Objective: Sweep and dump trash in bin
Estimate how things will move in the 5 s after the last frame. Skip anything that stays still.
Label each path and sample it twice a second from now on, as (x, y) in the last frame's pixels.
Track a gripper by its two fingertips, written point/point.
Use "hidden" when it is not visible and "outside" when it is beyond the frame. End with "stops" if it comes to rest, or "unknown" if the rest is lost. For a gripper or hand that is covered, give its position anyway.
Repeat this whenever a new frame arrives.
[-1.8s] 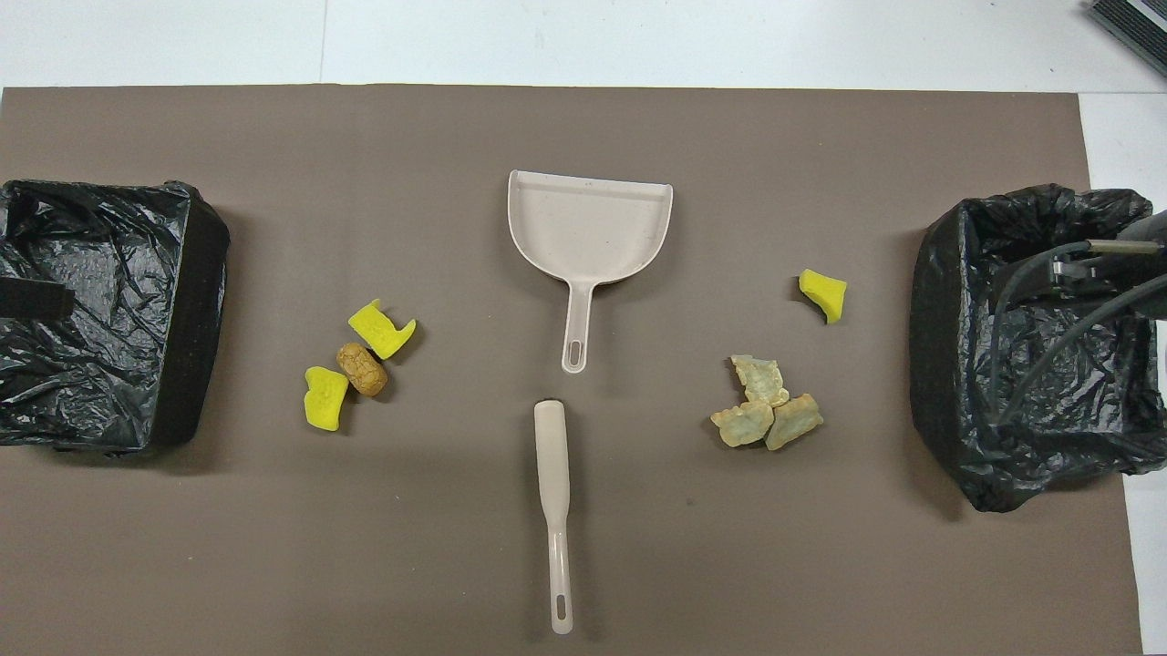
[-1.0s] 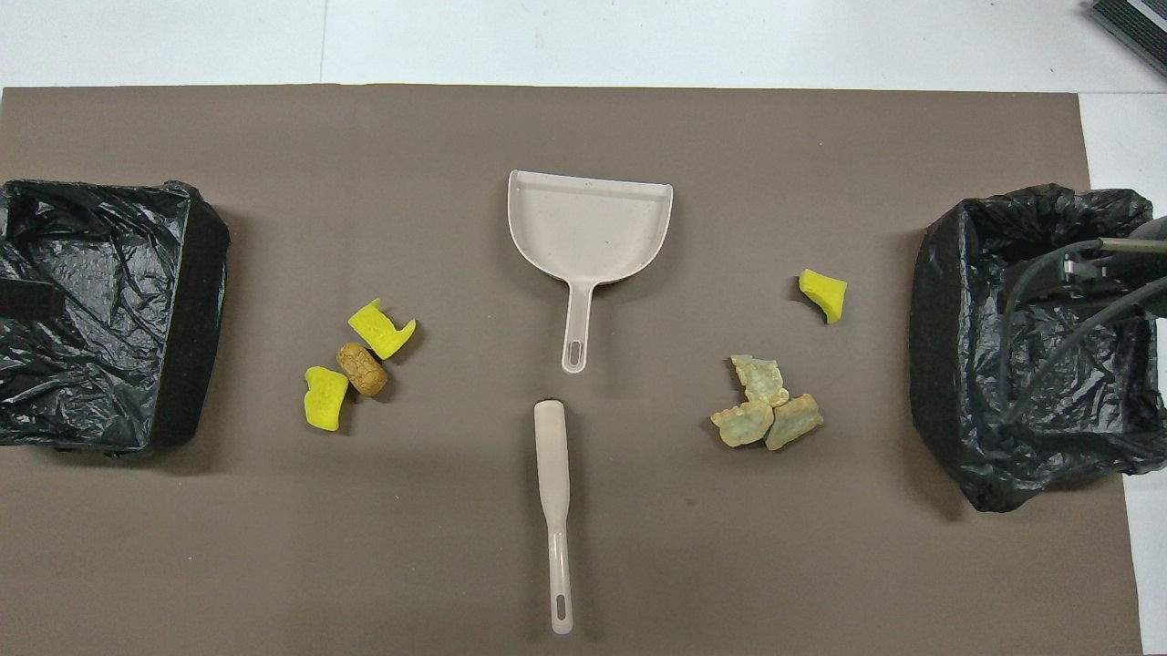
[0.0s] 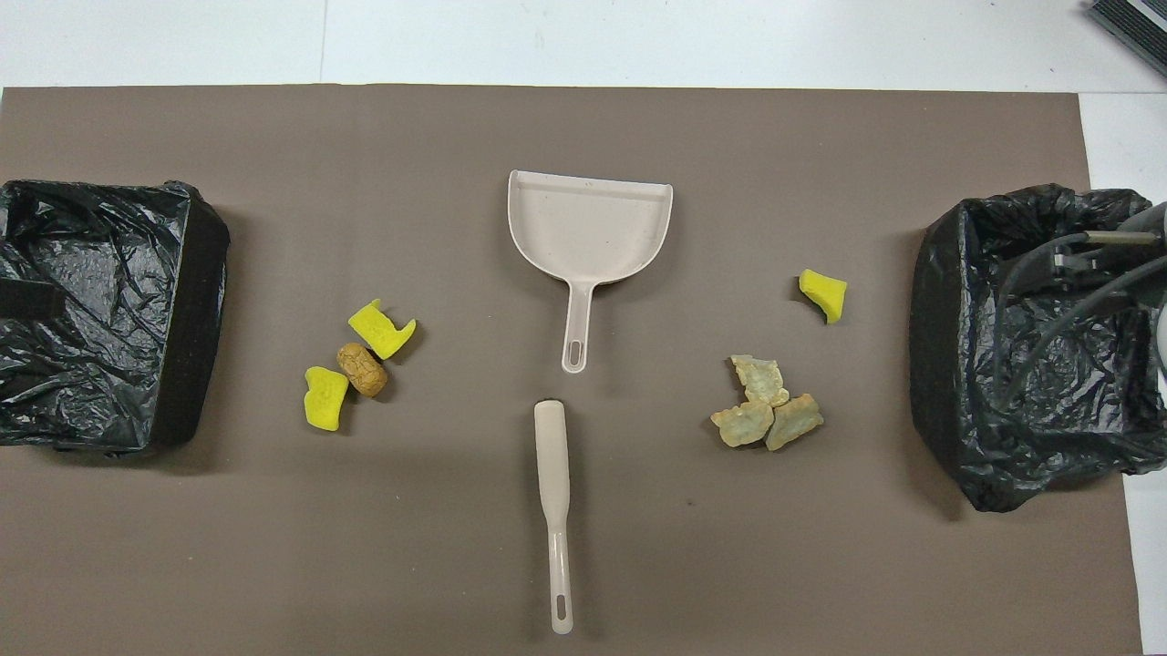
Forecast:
beige dustpan: (587, 244) (587, 244) (587, 244) (587, 244) (587, 244) (587, 244) (587, 244) (587, 245) (599, 240) (647, 204) (687, 192)
robot's left gripper: (48, 301)/outside (48, 301)/outside (48, 301)/outside (48, 301)/outside (48, 301)/outside (48, 301)/outside (48, 301)/outside (106, 332)/outside (179, 380)/(83, 361) (255, 436)/(168, 413) (392, 480)/(309, 462)
robot's right gripper: (1097, 303)/(1001, 296) (1025, 275)/(935, 273) (926, 256)/(843, 250) (776, 257)/(701, 244) (668, 285)/(599, 268) (607, 317)/(544, 304) (602, 325)/(566, 318) (600, 324)/(567, 318) (598, 319)/(575, 315) (667, 280)/(642, 282) (747, 250)/(726, 263)

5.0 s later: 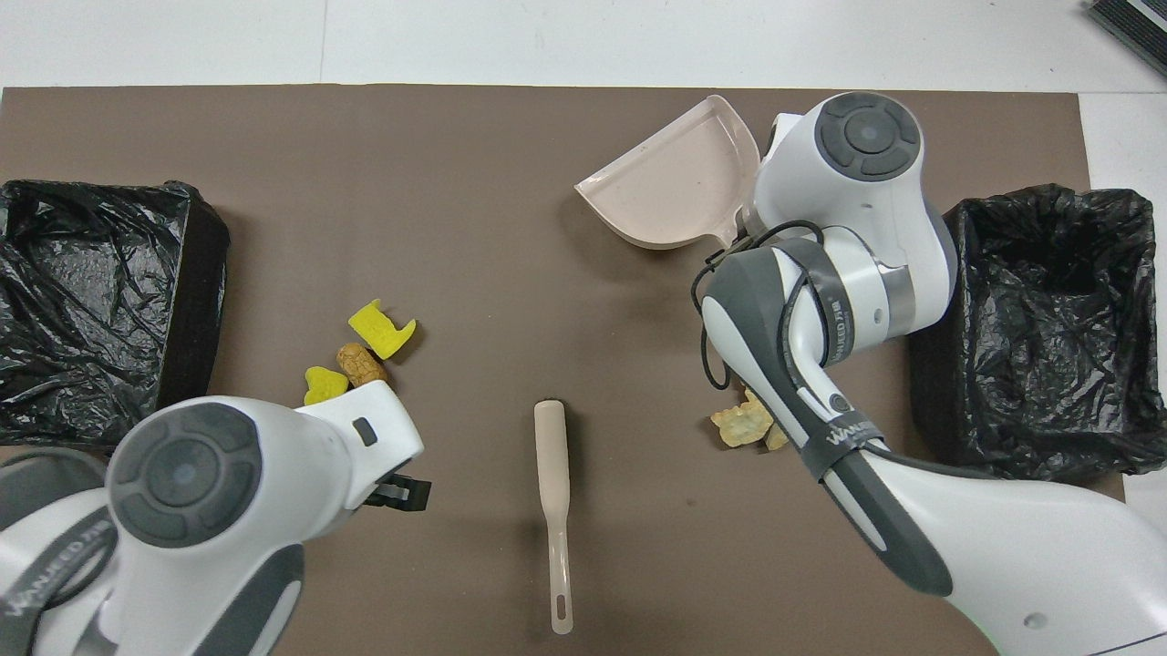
beige dustpan: (689, 191) (716, 207) (710, 263) (680, 281) (673, 287) (666, 292) (642, 319) (633, 341) stops
beige hand brush: (554, 510) (554, 510) (554, 510) (554, 510) (556, 510) (548, 507) (486, 476) (373, 427) (270, 382) (307, 380) (428, 394)
yellow notched sponge piece: (381, 330) (381, 330) (381, 330) (381, 330) (381, 330) (381, 330) (381, 330) (381, 330) (381, 330) (390, 328) (468, 316)
yellow sponge piece: (325, 397) (325, 397) (325, 397) (325, 397) (325, 397) (325, 397) (325, 397) hidden (325, 397) (342, 399) (451, 413)
brown nugget: (361, 368) (361, 368) (361, 368) (361, 368) (361, 368) (361, 368) (361, 368) (361, 368) (361, 368) (372, 369) (470, 377)
robot's left gripper: (401, 483)/(317, 465) (497, 518)/(419, 508) (567, 533)/(496, 529) (584, 559)/(515, 554) (574, 561)/(541, 560) (567, 562)/(547, 561) (503, 531)/(482, 531) (383, 481)/(360, 482) (274, 435)/(252, 439) (327, 427)/(307, 431) (445, 443)/(426, 445)
robot's right gripper: (752, 249)/(731, 262) (804, 242)/(791, 261) (808, 273)/(803, 295) (776, 274)/(773, 297) (768, 280)/(766, 303) (766, 280)/(764, 303) (731, 295)/(731, 318) (723, 320)/(725, 344) stops

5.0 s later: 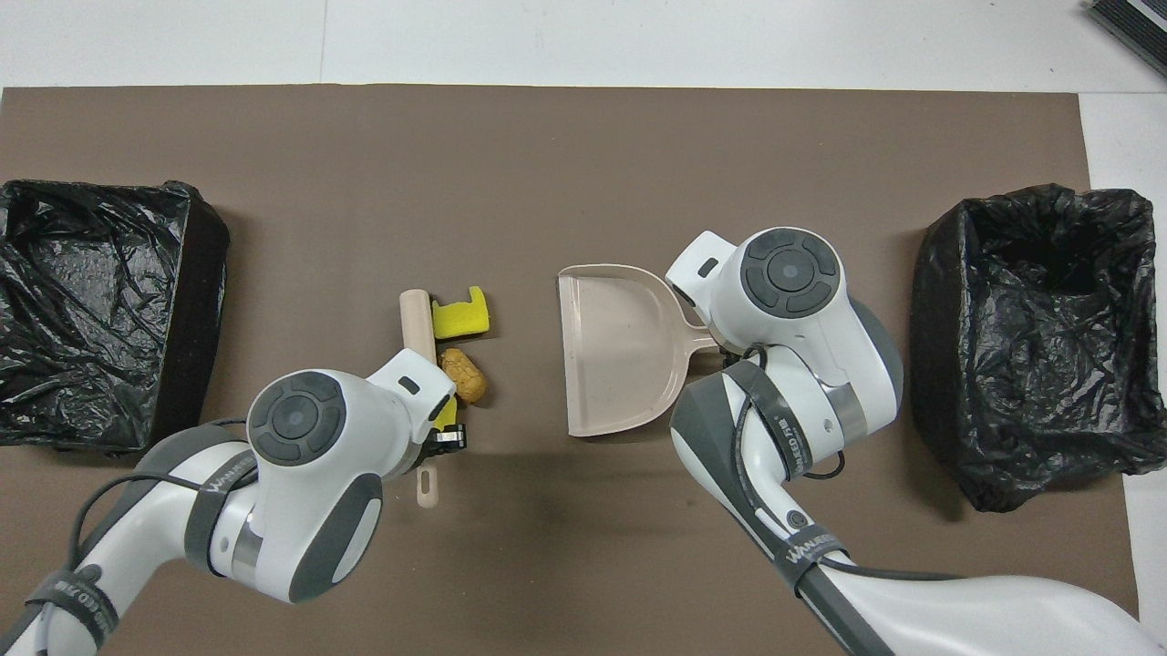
beige hand brush: (421, 392) (503, 412) (532, 393) (463, 427) (502, 456) (566, 473) (498, 395) (462, 326) (496, 358) (534, 399) (549, 415)
yellow notched sponge piece: (461, 315) (536, 320) (556, 298) (552, 293) (551, 293) (551, 293) (551, 293) (551, 293) (573, 301) (596, 309) (608, 313)
yellow sponge piece: (443, 412) (526, 427) (555, 426) (549, 426) (565, 419) (592, 409) stops
brown nugget: (463, 375) (537, 389) (580, 386) (596, 382) (601, 381) (608, 378) stops
robot's left gripper: (437, 439)/(418, 442) (519, 462)/(500, 463) (558, 450)/(539, 450) (472, 475)/(452, 481) (533, 541)/(514, 547) (589, 525)/(570, 528) (516, 453)/(496, 454) (463, 369)/(443, 368) (491, 399)/(472, 396) (539, 455)/(521, 450) (572, 467)/(552, 468)

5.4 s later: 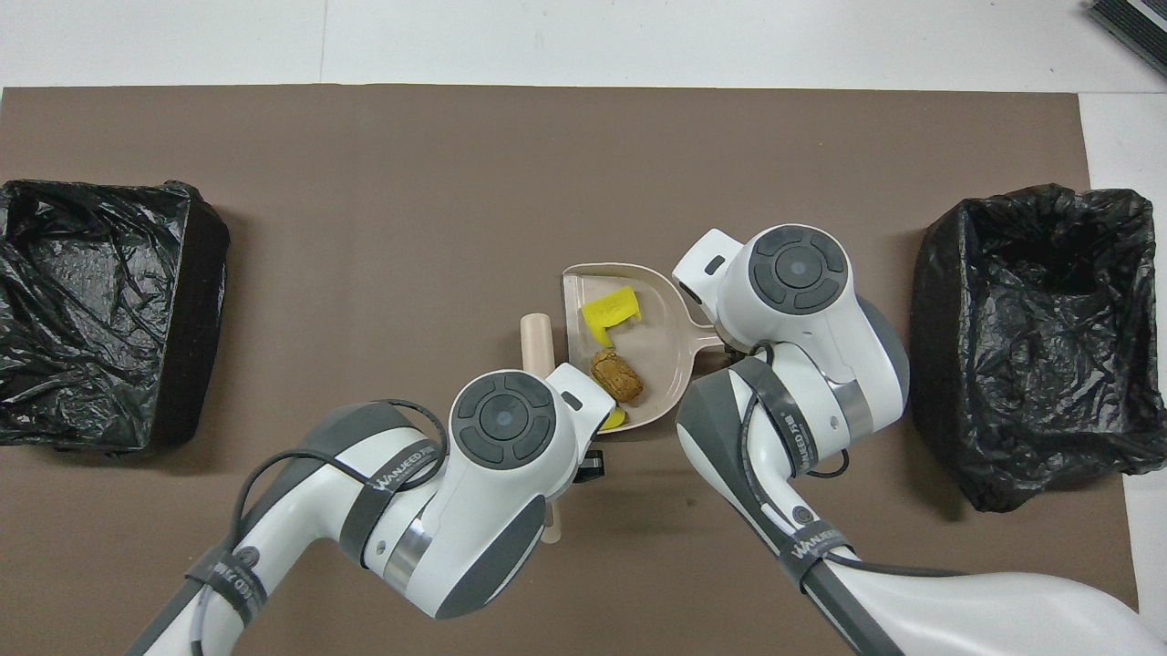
beige dustpan: (636, 344) (636, 344) (652, 325) (711, 295) (841, 277) (952, 282) (1075, 310) (1151, 338) (1165, 346) (1161, 343) (1165, 357)
beige hand brush: (543, 421) (534, 498) (547, 543) stops
yellow notched sponge piece: (611, 312) (611, 312) (621, 292) (682, 261) (810, 240) (919, 245) (1042, 271) (1132, 299) (1155, 305) (1127, 297) (1138, 309)
yellow sponge piece: (596, 405) (596, 405) (609, 389) (662, 361) (792, 344) (894, 349) (1017, 379) (1106, 408) (1118, 412) (1056, 405) (1074, 405)
brown nugget: (616, 375) (618, 375) (630, 360) (688, 330) (817, 311) (925, 318) (1048, 346) (1136, 373) (1153, 376) (1093, 370) (1012, 390)
robot's left gripper: (557, 474)/(537, 476) (549, 559)/(528, 561) (568, 602)/(548, 605) (576, 596)/(535, 603) (559, 541)/(490, 562) (452, 447)/(379, 475) (358, 404)/(281, 427) (241, 392)/(158, 405) (137, 390)/(46, 396) (63, 357)/outside (51, 330)/outside
robot's right gripper: (730, 321)/(731, 344) (731, 320)/(733, 343) (749, 299)/(751, 323) (817, 273)/(818, 299) (958, 252)/(960, 278) (1082, 265)/(1085, 292) outside outside outside outside outside

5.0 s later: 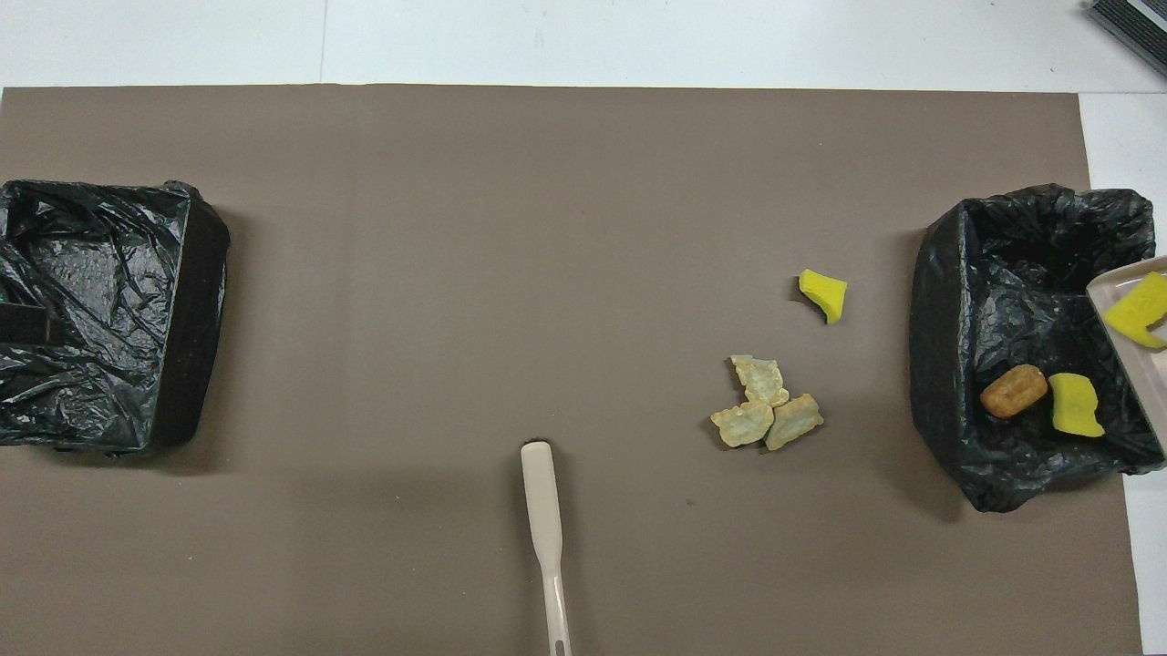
beige dustpan: (1165, 357) hidden (1165, 337) (1126, 325) (1028, 297) (906, 273) (772, 256) (656, 243) (598, 243) (583, 242) (583, 242)
yellow notched sponge piece: (1141, 310) (1102, 304) (1100, 304) hidden hidden (1100, 304) hidden (1100, 304) stops
robot's right gripper: outside outside outside outside outside (1027, 307)/(1013, 331) (850, 324)/(829, 339) (686, 327)/(662, 333) (604, 318)/(581, 317) (608, 335)/(545, 334) (641, 400)/(566, 402)

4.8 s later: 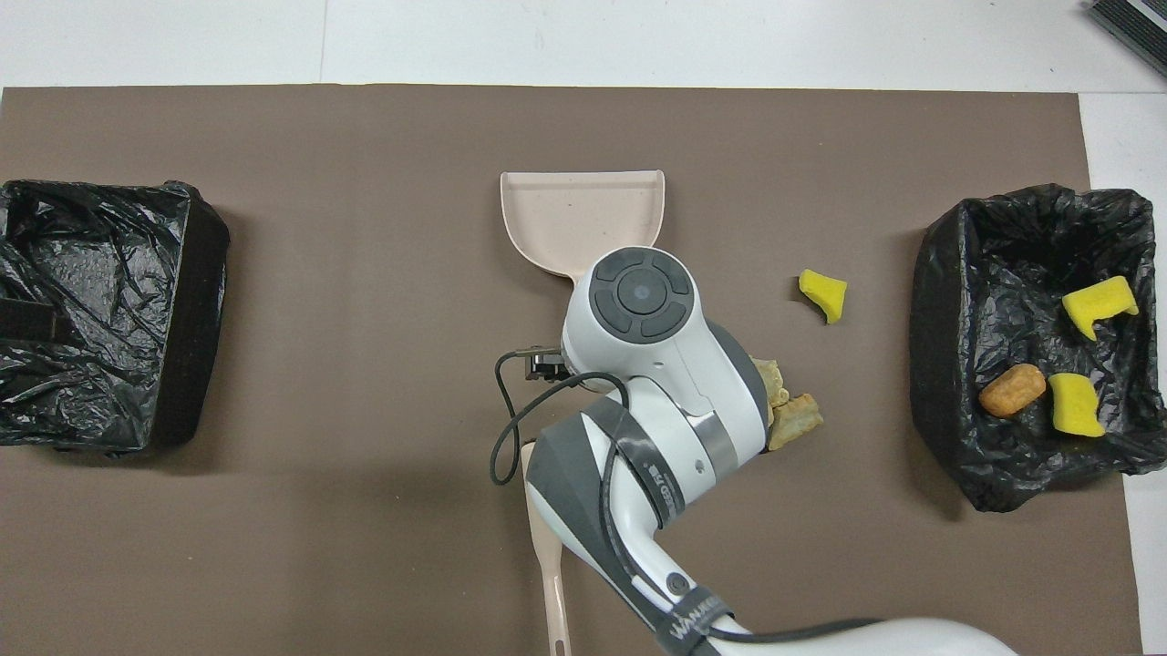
beige hand brush: (547, 547) (547, 547) (547, 547) (547, 547) (547, 547) (547, 547) (579, 549) (665, 506) (743, 426) (829, 352) (889, 307)
robot's left gripper: (55, 330)/outside (55, 330)/outside (55, 330)/outside (55, 330)/outside (55, 331)/outside (69, 298)/outside (106, 289)/(1, 286) (142, 260)/(40, 260) (179, 258)/(81, 257) (212, 240)/(116, 242) (275, 228)/(185, 233)
robot's right gripper: (624, 369)/(552, 371) (656, 475)/(577, 478) (643, 557)/(564, 562) (614, 587)/(537, 594) (582, 591)/(522, 597) (573, 602)/(527, 608) (571, 628)/(551, 630) (681, 586)/(658, 584) (749, 494)/(727, 492) (844, 414)/(823, 414) (912, 365)/(891, 368)

